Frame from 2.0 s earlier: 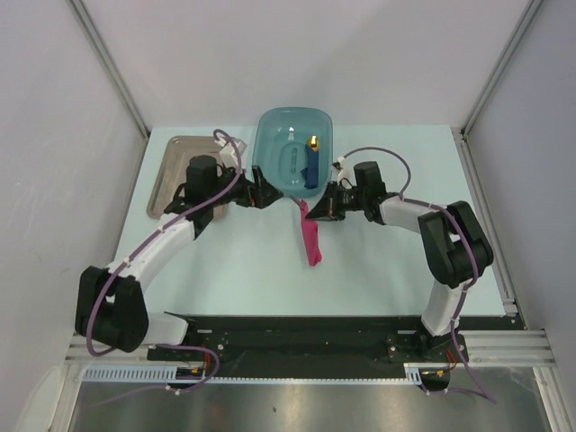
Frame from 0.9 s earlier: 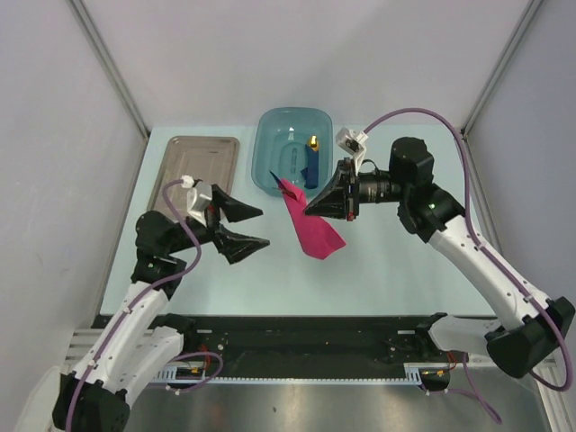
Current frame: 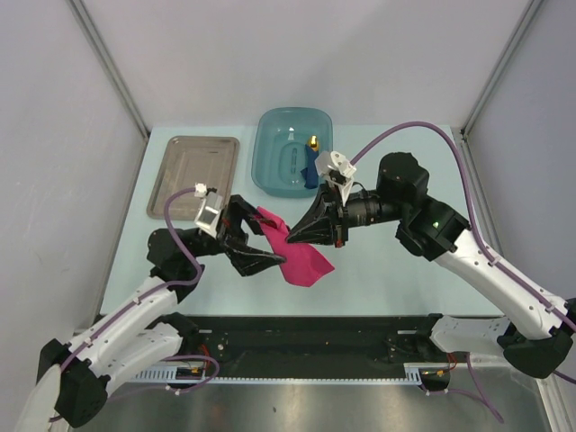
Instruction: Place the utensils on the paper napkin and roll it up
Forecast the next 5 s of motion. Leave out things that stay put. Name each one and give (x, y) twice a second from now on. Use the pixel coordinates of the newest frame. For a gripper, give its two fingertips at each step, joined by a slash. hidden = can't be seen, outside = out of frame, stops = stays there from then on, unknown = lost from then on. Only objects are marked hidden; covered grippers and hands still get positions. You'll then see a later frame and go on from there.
pink napkin roll with utensils: (296, 253) (293, 252) (293, 249) (293, 240) (289, 230) (283, 227) (283, 216) (287, 196) (282, 188) (277, 186) (275, 188)
robot's left gripper: (289, 229)/(286, 256) (287, 238)/(284, 252) (288, 242)/(288, 242) (288, 228)/(288, 228) (287, 219)/(287, 219) (288, 222)/(288, 222) (290, 213)/(290, 213) (279, 180)/(279, 180) stops
robot's right gripper: (286, 237)/(286, 237) (284, 237)/(284, 237) (284, 237)/(284, 237) (305, 240)/(307, 209) (318, 230)/(318, 230) (297, 229)/(297, 229) (285, 227)/(285, 223) (332, 178)/(342, 165) (295, 205)/(303, 189) (279, 208)/(287, 192) (274, 212)/(278, 200)

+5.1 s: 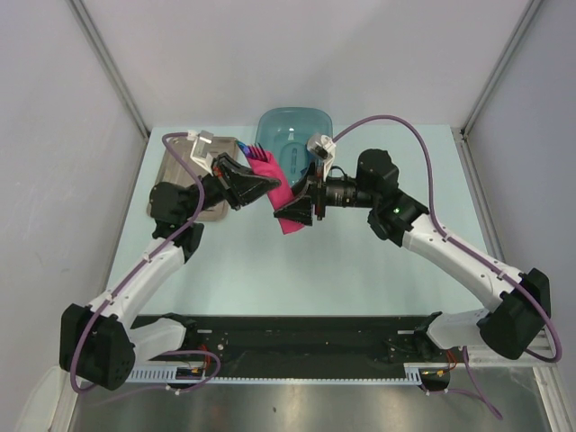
pink napkin roll with utensils: (275, 188) (275, 188) (275, 188) (275, 183) (275, 182) (276, 180) (277, 179) (277, 177) (275, 172) (280, 162) (286, 155)
robot's right gripper: (274, 213)/(277, 202) (269, 214)/(271, 206) (268, 210)/(269, 208) (268, 205)/(269, 203) (268, 204)/(268, 203) (281, 205)/(285, 194) (282, 206)/(285, 196) (279, 203)/(279, 202) (277, 196)/(277, 196) (278, 189)/(278, 189) (285, 183)/(286, 181)

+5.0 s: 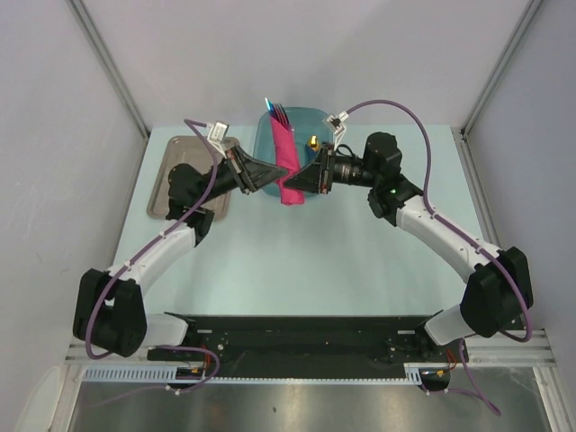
pink napkin roll with utensils: (286, 156) (297, 146) (304, 148) (301, 158) (299, 164) stops
robot's left gripper: (286, 169)/(286, 169) (297, 155)/(297, 155) (306, 153)/(306, 153) (300, 166)/(300, 166) (299, 172)/(299, 172) (300, 171)/(300, 171) (296, 173)/(300, 172) (288, 170)/(299, 167) (271, 141)/(292, 141) (216, 134)/(240, 135) unknown
robot's right gripper: (285, 183)/(286, 181) (317, 160)/(330, 156) (337, 153)/(350, 152) (344, 153)/(357, 153) (346, 153)/(358, 154) (345, 153)/(358, 156) (347, 153)/(359, 156) (347, 152)/(359, 156) (347, 151)/(360, 153) (365, 165)/(385, 166) unknown

